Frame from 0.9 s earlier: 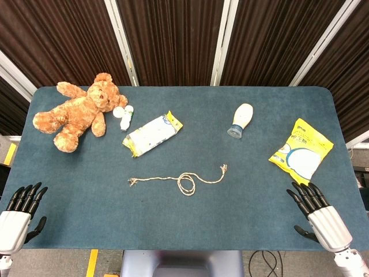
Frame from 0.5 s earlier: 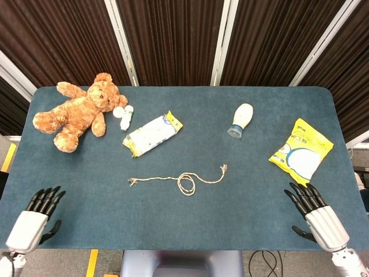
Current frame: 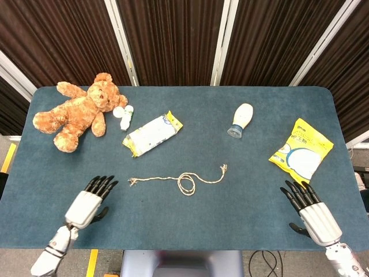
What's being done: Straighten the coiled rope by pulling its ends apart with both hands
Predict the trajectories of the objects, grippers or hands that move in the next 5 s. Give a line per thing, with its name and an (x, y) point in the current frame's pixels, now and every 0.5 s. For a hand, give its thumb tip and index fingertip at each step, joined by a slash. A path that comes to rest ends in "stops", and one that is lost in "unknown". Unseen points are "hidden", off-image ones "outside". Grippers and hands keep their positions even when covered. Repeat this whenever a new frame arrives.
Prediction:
beige rope: (181, 180) (181, 180) (181, 180) (181, 180) (180, 181) (178, 182) (176, 183) (175, 184) stops
left robot hand: (107, 208)/(117, 182) (131, 193)/(137, 177) (133, 187)/(136, 176) (134, 183)/(135, 177) (130, 184)/(132, 177) (124, 184)/(127, 178) (118, 183)/(121, 176) (117, 182)/(119, 176) (116, 181)/(118, 175) (115, 181)/(117, 175) (112, 180)/(115, 174)
right robot hand: (290, 224)/(281, 188) (290, 220)/(281, 184) (290, 219)/(282, 183) (291, 219)/(282, 183) (284, 217)/(273, 183) (254, 202)/(240, 178) (227, 182)/(217, 168) (223, 173)/(217, 162) (222, 171)/(218, 164) (223, 171)/(221, 166) (225, 170)/(223, 165)

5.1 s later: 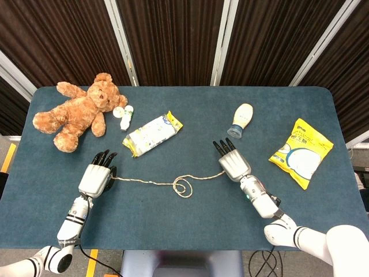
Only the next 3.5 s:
beige rope: (172, 183) (172, 177) (183, 167) (186, 171) (189, 172) (192, 173) stops
left robot hand: (112, 179)/(114, 174) (90, 174)/(91, 168) (79, 178)/(80, 173) (79, 181)/(80, 175) (81, 181)/(82, 171) (83, 182)/(86, 156) (83, 184)/(86, 156) (72, 193)/(74, 163)
right robot hand: (225, 170)/(223, 165) (258, 158)/(257, 154) (289, 160)/(287, 155) (294, 164)/(292, 159) (293, 168)/(291, 162) (296, 170)/(293, 159) (299, 172)/(295, 144) (300, 181)/(299, 143)

